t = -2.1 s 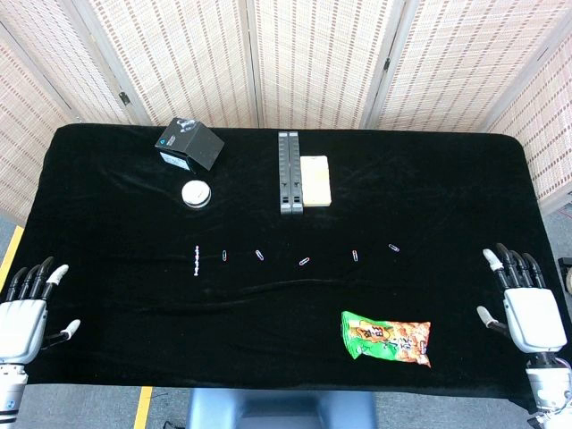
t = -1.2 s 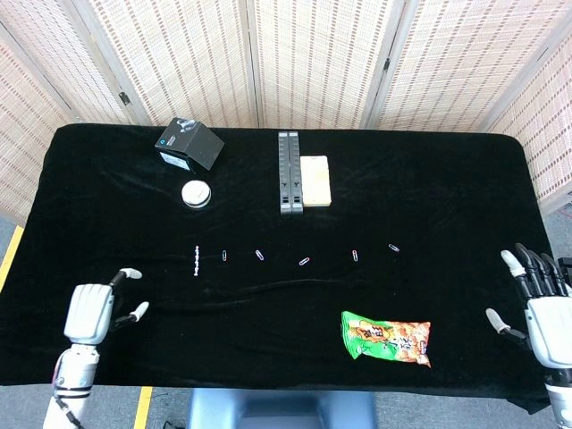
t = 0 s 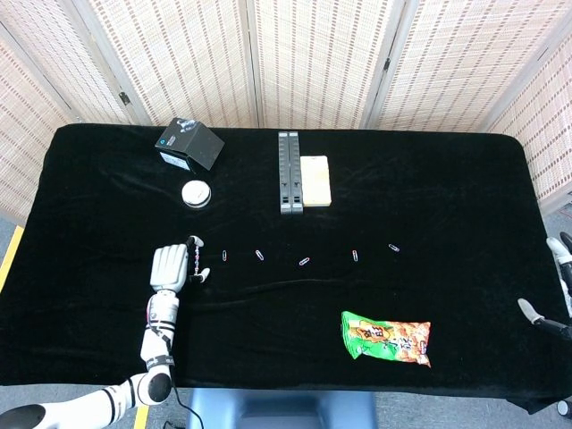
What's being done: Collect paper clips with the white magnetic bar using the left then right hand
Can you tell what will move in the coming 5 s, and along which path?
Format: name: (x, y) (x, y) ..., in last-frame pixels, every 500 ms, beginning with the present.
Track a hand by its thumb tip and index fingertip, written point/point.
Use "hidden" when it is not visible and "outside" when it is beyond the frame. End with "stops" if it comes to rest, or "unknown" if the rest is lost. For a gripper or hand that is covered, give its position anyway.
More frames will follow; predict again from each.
white magnetic bar: (197, 261) (197, 261) (189, 259) (184, 259) (184, 259) (184, 259) (184, 259) (184, 260) (181, 260) (194, 263) (212, 255)
left robot hand: (208, 270)/(202, 244) (205, 272)/(199, 244) (187, 268)/(180, 241) (154, 256)/(145, 228) (187, 264)/(180, 245) (197, 265)/(190, 248) (194, 263)/(189, 249) (190, 262)/(185, 251) (186, 260)/(181, 254) (198, 265)/(194, 258) (217, 256)/(214, 250)
right robot hand: (520, 300)/(549, 239) (550, 297)/(568, 239) (555, 297)/(570, 240) (555, 298)/(570, 240) outside outside outside outside outside outside outside

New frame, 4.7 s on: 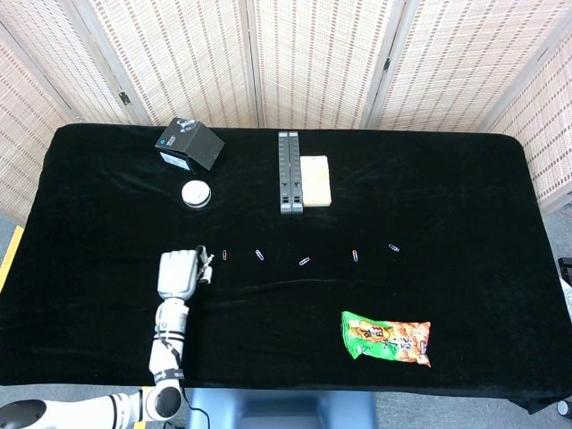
white magnetic bar: (205, 266) (217, 248) (229, 246) (238, 244) (240, 244) (267, 248) (273, 251) (274, 248) (280, 268) (282, 285) (283, 292)
paper clip: (224, 256) (224, 256) hidden hidden hidden hidden hidden hidden hidden hidden (273, 297)
left robot hand: (209, 268)/(206, 262) (222, 248)/(219, 241) (234, 246)/(231, 240) (243, 245)/(240, 240) (245, 246)/(242, 240) (271, 250)/(268, 243) (278, 252)/(276, 245) (279, 250)/(277, 243) (284, 271)/(282, 264) (287, 288)/(286, 281) (285, 299)/(288, 270)

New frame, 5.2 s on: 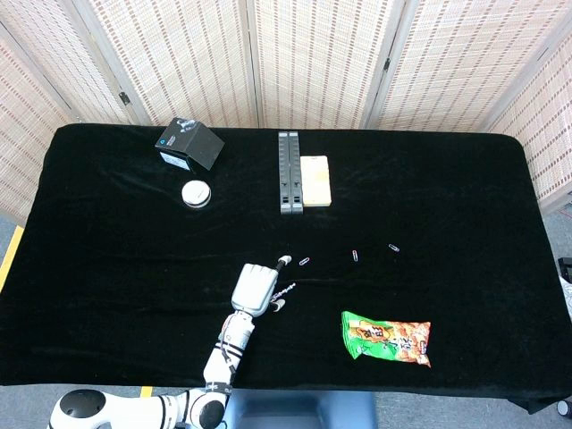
left robot hand: (283, 301)/(290, 258) (244, 273)/(246, 227) (149, 270)/(139, 214) (92, 293)/(71, 237) (49, 294)/(14, 246) (18, 295)/(0, 248) (7, 296)/(0, 250) (5, 295)/(0, 250) (7, 295)/(0, 250) (5, 294)/(0, 250) outside
right robot hand: outside outside (520, 307)/(545, 258) (418, 292)/(410, 272) (341, 297)/(330, 287) (316, 298)/(304, 290) (303, 297)/(293, 290) (296, 296)/(287, 290) (293, 294)/(286, 290) stops

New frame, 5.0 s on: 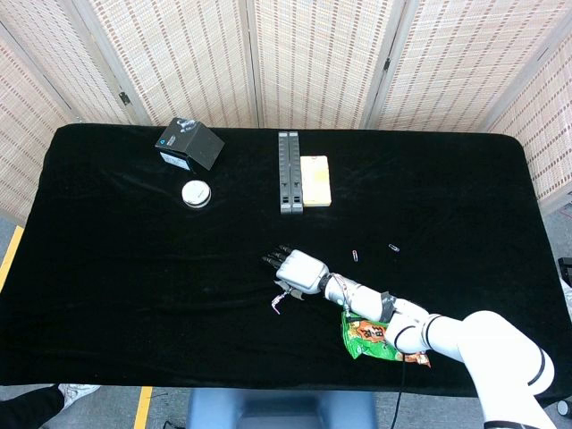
white magnetic bar: (284, 294) (284, 291) (286, 287) (289, 280) (293, 272) (323, 256) (351, 250) (362, 251) (365, 253) (371, 256) (391, 278)
paper clip: (276, 300) (277, 298) (279, 294) (281, 286) (284, 276) (312, 260) (341, 251) (351, 252) (355, 254) (360, 257) (378, 278)
paper clip: (276, 309) (278, 308) (280, 303) (281, 294) (282, 284) (310, 268) (337, 258) (347, 259) (351, 262) (355, 265) (373, 286)
paper clip: (355, 256) (355, 256) (355, 256) (355, 256) (355, 256) hidden (355, 256) (355, 256) (356, 256) (361, 259) (379, 280)
right robot hand: (291, 292)/(287, 289) (290, 289)/(287, 285) (293, 283)/(289, 280) (296, 277)/(292, 273) (301, 270)/(298, 266) (330, 256)/(327, 251) (359, 252)/(357, 246) (369, 254)/(367, 248) (373, 256)/(371, 250) (379, 259)/(376, 253) (399, 282)/(397, 274)

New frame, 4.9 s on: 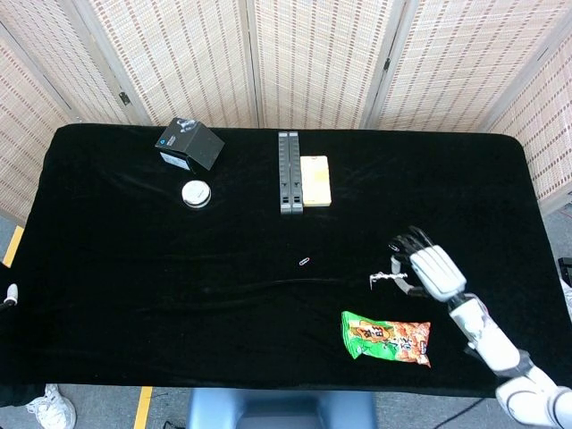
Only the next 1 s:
white magnetic bar: (389, 276) (399, 286) (398, 289)
paper clip: (376, 276) (387, 288) (388, 293)
paper clip: (371, 283) (382, 295) (382, 295)
paper clip: (377, 278) (388, 289) (390, 294)
right robot hand: (397, 280)/(395, 273) (408, 289)/(404, 280) (421, 293)/(413, 258)

